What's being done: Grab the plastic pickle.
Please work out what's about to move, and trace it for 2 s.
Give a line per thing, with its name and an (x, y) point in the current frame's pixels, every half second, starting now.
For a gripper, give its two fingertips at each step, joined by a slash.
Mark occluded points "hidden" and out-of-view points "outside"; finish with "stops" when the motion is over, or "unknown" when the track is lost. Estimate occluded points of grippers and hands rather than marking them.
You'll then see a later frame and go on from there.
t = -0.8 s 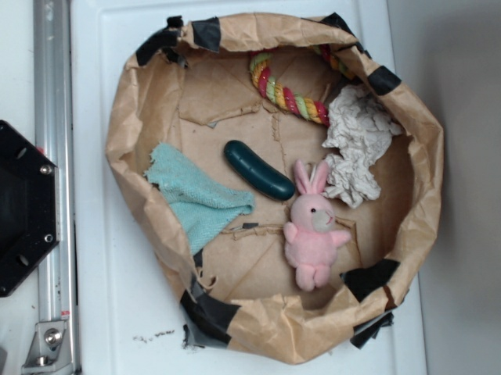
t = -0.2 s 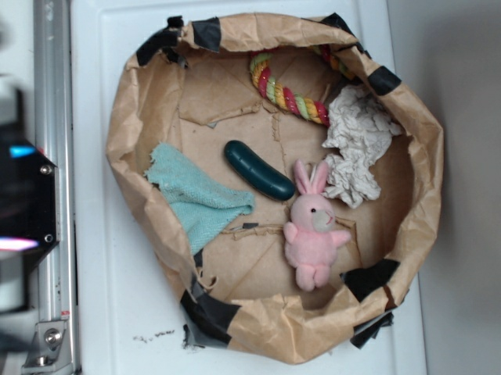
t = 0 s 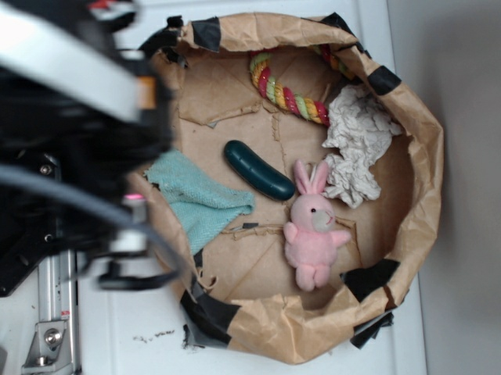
black robot gripper: (117, 129)/(98, 199) (238, 135)/(213, 193) (265, 148)/(244, 189) (270, 152)/(253, 188) (276, 155)/(261, 186)

